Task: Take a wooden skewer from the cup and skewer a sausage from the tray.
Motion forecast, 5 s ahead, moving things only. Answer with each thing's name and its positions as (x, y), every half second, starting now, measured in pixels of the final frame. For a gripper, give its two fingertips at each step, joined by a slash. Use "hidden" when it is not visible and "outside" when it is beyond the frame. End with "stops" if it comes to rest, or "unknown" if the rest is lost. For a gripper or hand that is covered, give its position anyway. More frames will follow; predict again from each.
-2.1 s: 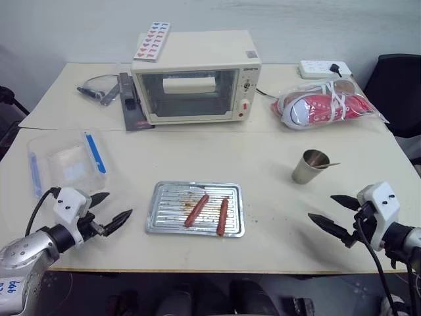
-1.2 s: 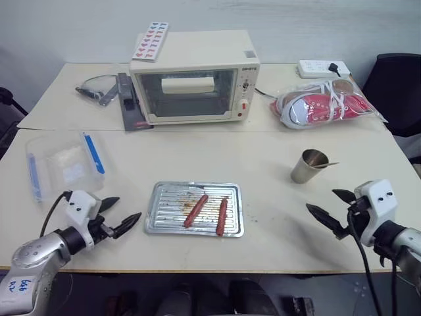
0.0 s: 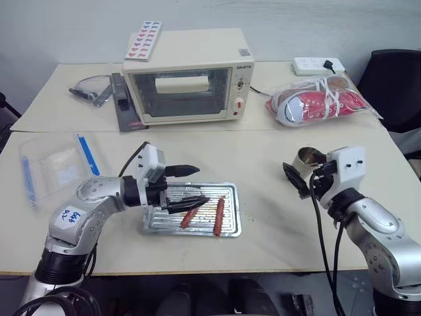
wooden skewer: (312, 165) (310, 165) (310, 155) (306, 125) (248, 137) (235, 149) (230, 149) (230, 144) (232, 141) (220, 145) (195, 155)
left gripper: (200, 170)/(210, 199) (203, 164)/(214, 193) (207, 160)/(218, 190) (210, 159)/(222, 188) (212, 154)/(225, 183) (214, 146)/(226, 171) (221, 141)/(228, 157) (226, 140)/(230, 149) (230, 140)/(233, 145) (216, 145)/(219, 150) (187, 156)/(190, 161)
right gripper: (283, 163)/(313, 153) (293, 155)/(306, 151) (303, 142)/(307, 140) (318, 108)/(321, 104) (270, 117)/(271, 113) (256, 132)/(257, 128) (253, 132)/(254, 128) (253, 128)/(254, 124) (255, 125)/(256, 121) (255, 140)/(258, 137) (245, 173)/(250, 170)

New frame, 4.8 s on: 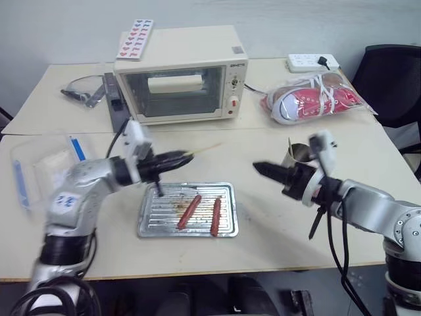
wooden skewer: (197, 151) (192, 162) (186, 172) (183, 178) (185, 178) (185, 176) (185, 175) (185, 174) (185, 172) (188, 171) (186, 169)
red sausage: (216, 217) (216, 217) (215, 217) (213, 217) (210, 217) (212, 214) (214, 211) (215, 208) (215, 207) (222, 205) (247, 179)
ridged metal tray: (188, 210) (188, 210) (188, 210) (188, 210) (187, 210) (188, 210) (189, 211) (189, 211) (189, 211) (192, 210) (200, 210)
left gripper: (191, 152)/(194, 157) (182, 162)/(185, 167) (173, 172)/(175, 178) (167, 178)/(171, 184) (169, 178)/(172, 184) (170, 176)/(173, 182) (170, 175)/(173, 181) (170, 174)/(173, 179) (170, 172)/(173, 178) (172, 171)/(176, 177) (170, 169)/(173, 175)
right gripper: (253, 165)/(255, 163) (234, 185)/(241, 180) (215, 206)/(227, 198) (203, 219)/(218, 208) (200, 221)/(214, 211) (204, 217)/(215, 208) (208, 214)/(216, 206) (210, 212)/(216, 205) (210, 211)/(216, 203) (218, 208)/(222, 201) (242, 182)/(245, 174)

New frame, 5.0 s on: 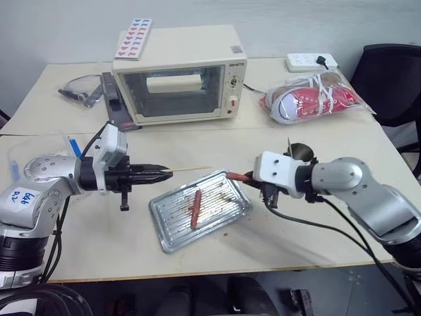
wooden skewer: (186, 169) (190, 171) (195, 171) (196, 173) (197, 171) (195, 170) (196, 169) (198, 168) (204, 171) (214, 170) (212, 167)
red sausage: (247, 179) (249, 172) (243, 172) (245, 170) (246, 171) (244, 171) (245, 172) (245, 173) (241, 174) (239, 172) (234, 166)
left gripper: (170, 169)/(173, 175) (174, 169)/(176, 176) (179, 169)/(182, 176) (180, 171)/(182, 177) (181, 169)/(183, 175) (179, 168)/(181, 174) (180, 167)/(182, 174) (181, 166)/(184, 173) (187, 169)/(189, 175) (199, 167)/(200, 173) (197, 164)/(199, 171)
right gripper: (242, 182)/(245, 174) (244, 176)/(245, 167) (239, 176)/(239, 168) (240, 173)/(241, 165) (241, 174)/(242, 165) (239, 175)/(241, 167) (239, 175)/(241, 167) (240, 176)/(241, 167) (236, 178)/(237, 169) (234, 176)/(235, 167) (236, 182)/(235, 158)

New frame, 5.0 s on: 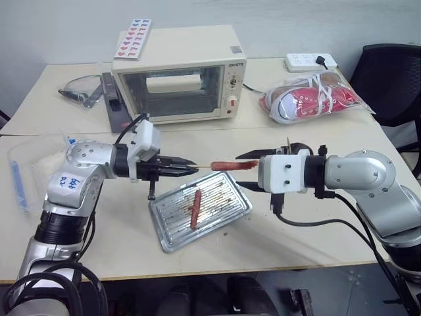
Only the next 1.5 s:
wooden skewer: (212, 167) (158, 140) (41, 156) (20, 165)
red sausage: (234, 166) (173, 132) (51, 137) (27, 149)
left gripper: (197, 164)/(199, 171) (144, 146)/(148, 151) (37, 164)/(43, 165) (17, 174)/(23, 173)
right gripper: (236, 182)/(235, 158) (231, 167)/(234, 138) (222, 152)/(232, 113) (214, 155)/(224, 115)

